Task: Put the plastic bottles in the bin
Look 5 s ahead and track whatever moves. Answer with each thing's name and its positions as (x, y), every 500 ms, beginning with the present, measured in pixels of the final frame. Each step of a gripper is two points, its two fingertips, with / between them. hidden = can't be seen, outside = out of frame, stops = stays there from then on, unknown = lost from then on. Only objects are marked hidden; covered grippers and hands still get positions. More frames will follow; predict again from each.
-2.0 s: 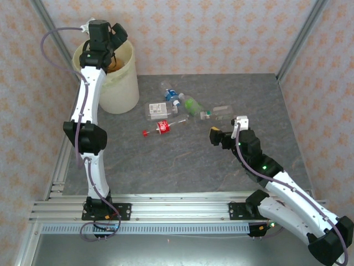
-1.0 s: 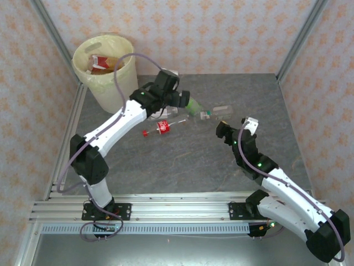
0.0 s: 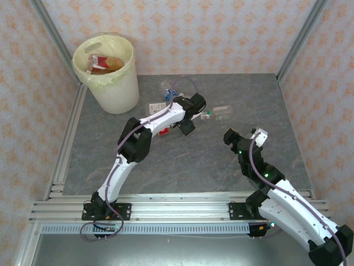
clear bottle with red label and cap: (168, 126) (169, 126) (170, 126) (168, 120) (157, 92) (115, 57) (87, 34) hidden hidden hidden hidden
robot's left gripper: (175, 117)/(185, 129) (172, 122)/(179, 131) (173, 121)/(179, 127) (173, 109)/(180, 113) (152, 78)/(162, 80) (104, 50)/(115, 47) (64, 22)/(74, 15) (58, 38)/(66, 31) (60, 49)/(73, 37) (57, 49)/(73, 31) (61, 45)/(75, 24)
robot's right gripper: (232, 130)/(250, 140) (232, 130)/(250, 140) (229, 130)/(246, 138) (220, 129)/(237, 135) (218, 128)/(235, 133) (216, 127)/(234, 132) (214, 128)/(232, 132) (214, 127)/(232, 132) (215, 127)/(233, 132) (215, 127)/(233, 132) (222, 125)/(239, 133)

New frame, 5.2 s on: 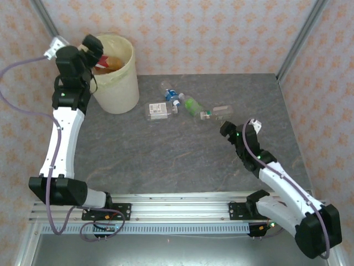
clear bottle with green neck band: (218, 113) (218, 113) (218, 113) (218, 113) (219, 112) (209, 109) (194, 110) (187, 110) (186, 110) (163, 100) (125, 79)
robot's left gripper: (77, 58)/(90, 39) (98, 92)/(111, 77) (103, 111)/(116, 97) (103, 115)/(117, 102) (112, 114)/(126, 102) (147, 112)/(162, 109) (174, 107)/(188, 111) (181, 110)/(192, 114) (184, 110)/(191, 112) (157, 97)/(166, 97) (115, 77)/(126, 73)
robot's right gripper: (227, 125)/(243, 135) (229, 109)/(241, 124) (225, 105)/(233, 120) (225, 108)/(230, 121) (227, 109)/(231, 119) (213, 93)/(221, 100) (193, 96)/(201, 102) (185, 97)/(193, 103) (196, 89)/(206, 101) (208, 97)/(221, 109) (216, 102)/(230, 112)

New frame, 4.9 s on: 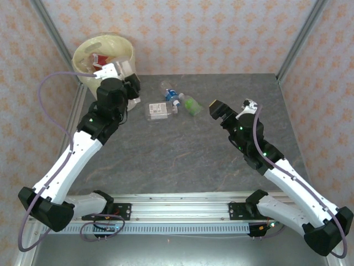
clear bottle with green neck band: (128, 82) (106, 57) (96, 44) (99, 46) (106, 51) (114, 56) (119, 60) stops
square clear bottle with white label: (160, 110) (160, 110) (160, 110) (160, 110) (160, 110) (160, 110) (160, 110) (160, 110) (160, 110) (161, 112) (163, 119)
robot's left gripper: (120, 80)/(132, 75) (96, 56)/(106, 48) (87, 44)/(94, 34) (92, 51)/(96, 39) (89, 52)/(92, 31) (91, 47)/(95, 25) (115, 58)/(127, 38) (148, 82)/(166, 72) (158, 94)/(175, 90) (148, 102)/(165, 98) (147, 115)/(164, 110)
robot's right gripper: (215, 102)/(229, 112) (216, 103)/(229, 113) (220, 107)/(233, 116) (220, 110)/(234, 119) (223, 112)/(237, 121) (224, 113)/(238, 122) (223, 114)/(238, 124) (222, 114)/(237, 124) (224, 114)/(238, 125) (221, 116)/(235, 126) (204, 124)/(220, 130)

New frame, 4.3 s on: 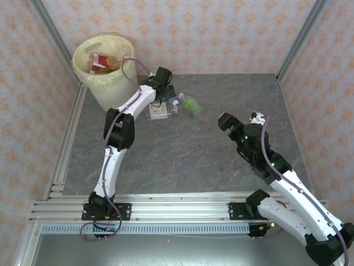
square clear bottle with white label: (160, 110) (163, 117) (165, 123) (167, 126) (168, 127) (168, 121) (166, 107) (164, 92) (147, 75) (121, 58) (96, 41)
robot's left gripper: (152, 98)/(168, 94) (148, 108)/(165, 103) (148, 126)/(165, 121) (155, 133)/(174, 131) (156, 128)/(174, 133) (159, 131)/(175, 136) (158, 127)/(173, 131) (158, 112)/(175, 114) (129, 76)/(148, 71) (101, 60)/(119, 49) (91, 57)/(105, 44)
robot's right gripper: (224, 115)/(239, 126) (208, 121)/(224, 128) (202, 125)/(218, 131) (198, 130)/(214, 136) (199, 129)/(215, 136) (200, 129)/(216, 136) (200, 128)/(216, 135) (199, 125)/(215, 131) (201, 118)/(216, 124) (205, 118)/(221, 123) (209, 121)/(225, 126)

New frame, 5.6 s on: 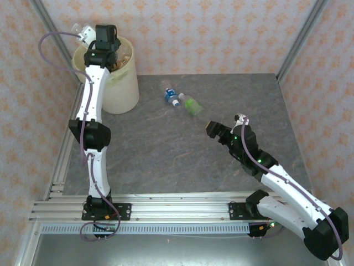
square clear bottle with white label: (94, 40) (102, 59) hidden (103, 59) stops
bottle with light green label: (191, 105) (191, 105) (191, 105) (191, 105) (191, 104) (191, 104) (201, 107) (204, 112) (199, 115) (195, 115) (190, 115)
robot's left gripper: (93, 55)/(106, 40) (95, 51)/(108, 35) (112, 56)/(128, 42) (145, 100)/(163, 91) (139, 122)/(155, 112) (139, 122)/(155, 112) (148, 121)/(164, 111) (165, 115)/(182, 109) (187, 113)/(203, 110) (186, 115)/(200, 111) (189, 114)/(198, 112)
robot's right gripper: (211, 123)/(227, 129) (211, 124)/(228, 130) (211, 126)/(228, 132) (197, 117)/(216, 115) (191, 115)/(206, 108) (192, 114)/(201, 110) (202, 120)/(210, 116) (205, 130)/(215, 128) (195, 128)/(203, 126) (191, 129)/(198, 127) (187, 130)/(194, 128)

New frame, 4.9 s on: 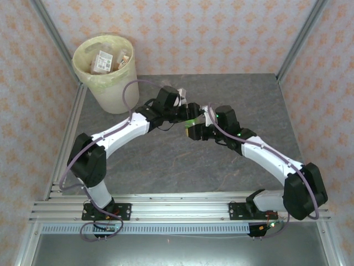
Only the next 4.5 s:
bottle with light green label: (190, 115) (186, 114) (171, 107) (146, 89) (111, 60) (100, 52) (108, 61) hidden hidden hidden
robot's left gripper: (188, 115)/(200, 111) (186, 114)/(195, 111) (172, 110)/(182, 106) (146, 86)/(156, 81) (106, 60)/(115, 51) (89, 50)/(98, 40) (95, 61)/(107, 47) (89, 54)/(102, 36) (109, 59)/(123, 43) (151, 55)/(173, 49)
robot's right gripper: (188, 130)/(195, 128) (184, 131)/(198, 126) (193, 131)/(209, 123) (201, 124)/(220, 117) (203, 123)/(223, 117) (206, 125)/(226, 119) (207, 126)/(226, 121) (207, 127)/(227, 122) (208, 125)/(228, 121) (213, 121)/(233, 120)

